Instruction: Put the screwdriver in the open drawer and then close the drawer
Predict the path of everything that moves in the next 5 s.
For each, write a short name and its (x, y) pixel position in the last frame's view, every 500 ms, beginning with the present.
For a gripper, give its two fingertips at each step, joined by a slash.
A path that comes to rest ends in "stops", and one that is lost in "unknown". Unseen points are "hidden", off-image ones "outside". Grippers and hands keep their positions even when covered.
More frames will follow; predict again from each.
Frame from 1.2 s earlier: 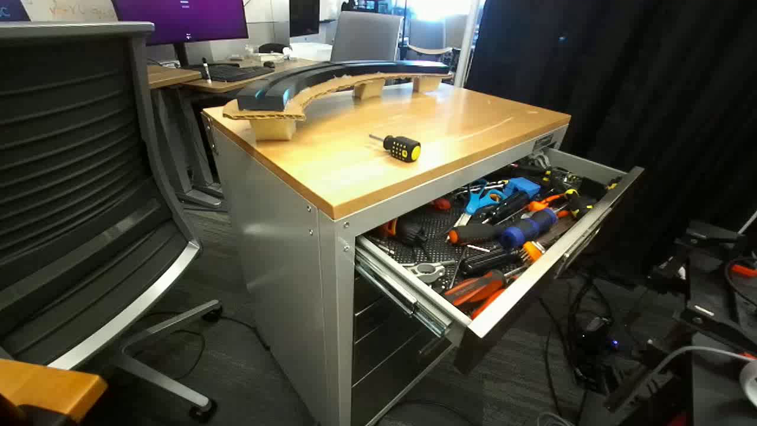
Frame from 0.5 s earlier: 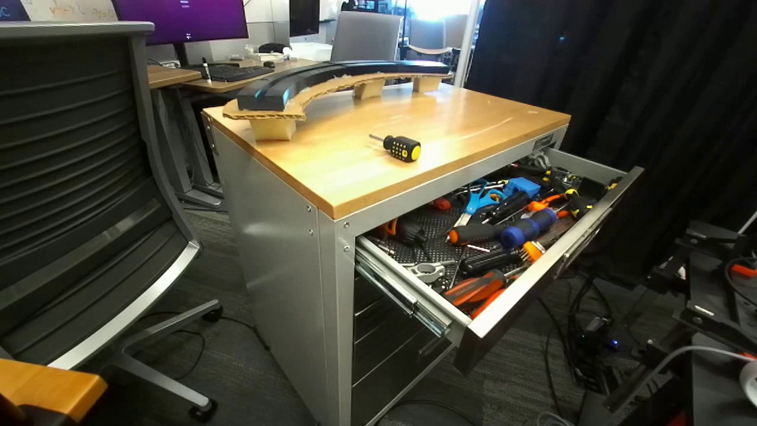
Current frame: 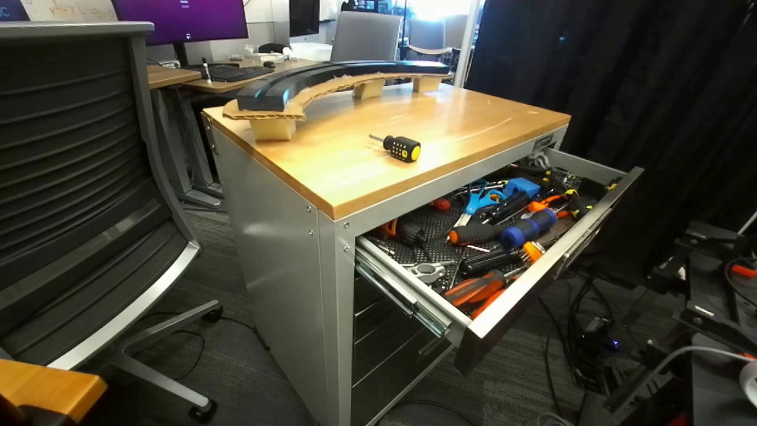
gripper: (733, 55)/outside (656, 134)/(686, 177) (608, 163)/(625, 209) (527, 94)/(513, 104) (471, 85)/(447, 89) (460, 84)/(435, 96) (459, 89)/(434, 102) (424, 107)/(399, 129) (416, 114)/(391, 140) (404, 136)/(389, 151) (405, 149)/(398, 159)

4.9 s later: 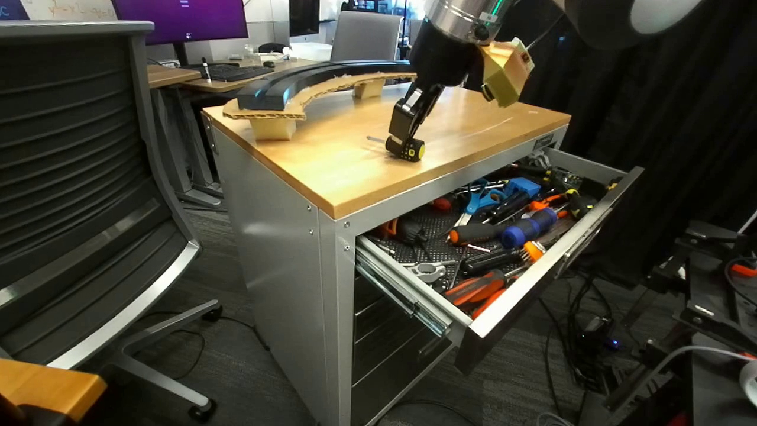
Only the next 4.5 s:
stubby black and yellow screwdriver: (401, 147) (438, 182) (466, 214) (455, 231) (443, 248) (440, 252) (422, 239) hidden hidden hidden
metal tool drawer with black front: (502, 241) (502, 241) (502, 241) (502, 241) (502, 241) (502, 241) (480, 234) (458, 225) (442, 216) (438, 214)
gripper: (402, 143)/(393, 153) (445, 178)/(448, 192) (449, 137)/(457, 169) (560, 186)/(580, 231) (640, 240)/(655, 267) (604, 310)/(604, 311) (521, 299)/(521, 299) (438, 270)/(438, 270) (378, 244)/(378, 245) (428, 203)/(436, 235)

